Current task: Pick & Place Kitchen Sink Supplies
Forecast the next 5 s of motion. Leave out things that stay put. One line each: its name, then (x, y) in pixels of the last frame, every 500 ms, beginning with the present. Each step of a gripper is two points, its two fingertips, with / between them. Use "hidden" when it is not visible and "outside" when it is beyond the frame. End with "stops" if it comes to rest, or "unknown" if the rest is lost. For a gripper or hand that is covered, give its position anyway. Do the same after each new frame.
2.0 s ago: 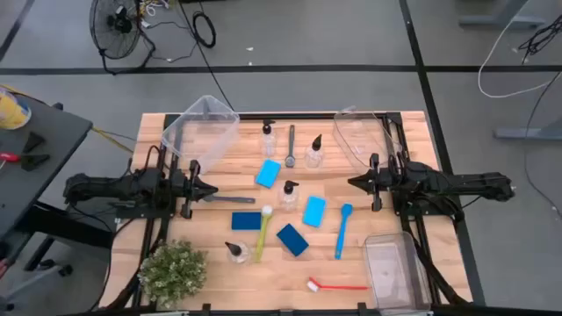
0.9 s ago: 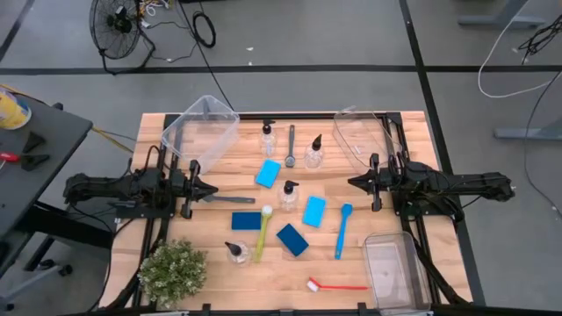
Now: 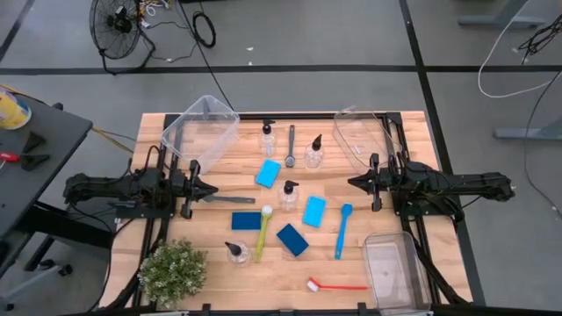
robot's left gripper: (218, 190)/(218, 191) (218, 190)/(218, 191) (217, 186)/(217, 187) (206, 164)/(206, 165) (192, 153)/(191, 153) (175, 142)/(175, 142) (179, 138)/(179, 138) (187, 130)/(187, 131) (191, 130)/(191, 131) (199, 133)/(200, 134) (209, 136)/(209, 137)
robot's right gripper: (348, 182)/(348, 181) (348, 182)/(348, 181) (348, 181)/(348, 180) (361, 153)/(361, 152) (374, 140)/(374, 140) (380, 128)/(380, 128) (375, 125)/(375, 125) (371, 126)/(371, 126) (358, 141)/(358, 141) stops

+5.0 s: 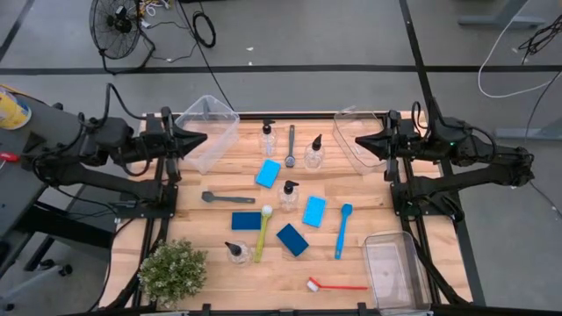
blue dish brush: (343, 231) (343, 231) (343, 231) (343, 231) (343, 231) (343, 231) (343, 231) (343, 231) (343, 231) (343, 227) (344, 217)
robot's right gripper: (354, 140)/(354, 140) (354, 143)/(354, 143) (353, 153)/(353, 147) (350, 174)/(349, 161) (350, 187)/(345, 175) (354, 198)/(345, 189) (354, 210)/(343, 205) (349, 218)/(338, 215) (348, 226)/(337, 223) (353, 222)/(342, 218) (350, 215)/(343, 212)

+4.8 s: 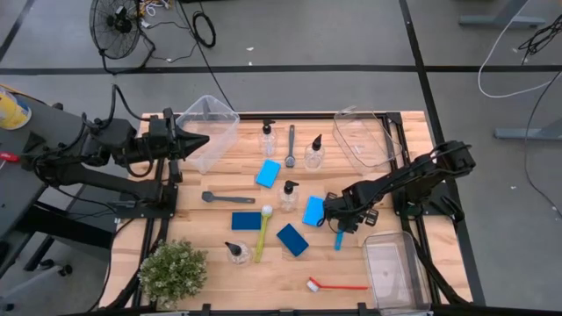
blue dish brush: (342, 222) (346, 210) (349, 199) (352, 187) (354, 162) (358, 149) (363, 137) (367, 125) (358, 143) stops
robot's right gripper: (351, 216)/(341, 211) (346, 213)/(345, 212) (347, 205)/(345, 204) (352, 186)/(351, 184) (358, 162)/(358, 160) (368, 144)/(369, 142) (379, 137)/(381, 135) (370, 135)/(372, 133) (369, 135)/(376, 130) (354, 154)/(359, 148) (346, 155)/(349, 149)

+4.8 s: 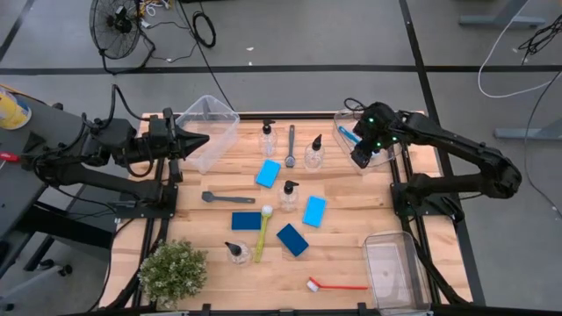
light blue sponge: (314, 212) (314, 212) (314, 212) (314, 212) (314, 212) (314, 212) (314, 212) (314, 212) (315, 209) (317, 205) (321, 196)
robot's right gripper: (350, 154)/(354, 149) (342, 165)/(344, 158) (336, 179)/(338, 171) (326, 195)/(327, 185) (321, 200)/(322, 188) (317, 205)/(317, 194) (318, 208)/(319, 197) (319, 203)/(319, 200) (317, 200)/(317, 200) (320, 195)/(320, 195) (327, 182)/(327, 182)

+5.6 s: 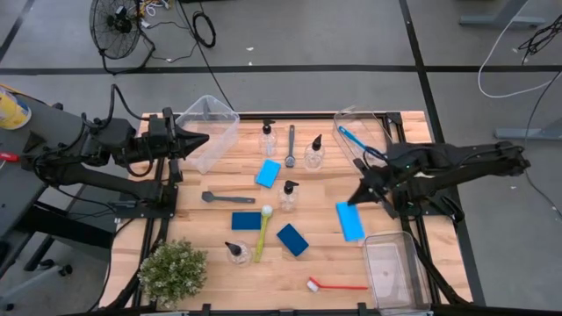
light blue sponge: (350, 221) (386, 248) (402, 258) (400, 262) (389, 269) stops
robot's right gripper: (348, 205)/(348, 205) (381, 235)/(381, 235) (392, 244)/(392, 244) (397, 247)/(396, 246) (398, 251)/(393, 242) (401, 263)/(397, 255) (357, 247)/(354, 241) (326, 216)/(324, 207) (312, 232)/(311, 217) (301, 235)/(304, 223) (293, 236)/(296, 225)

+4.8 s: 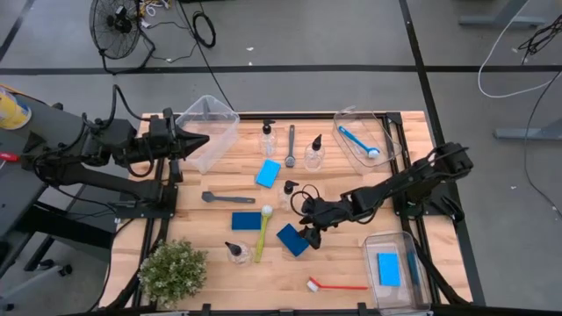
dark blue sponge: (292, 240) (292, 240) (292, 240) (290, 240) (292, 242) (323, 245) (354, 247) (375, 251) (392, 254) (389, 257) (382, 253)
robot's right gripper: (296, 235)/(300, 224) (290, 235)/(293, 222) (289, 235)/(292, 222) (286, 235)/(289, 225) (286, 231)/(286, 231) (286, 225)/(286, 225) (331, 230)/(331, 230) (383, 248)/(383, 248) (389, 250)/(389, 250) (388, 254)/(386, 250) (392, 261)/(389, 251)

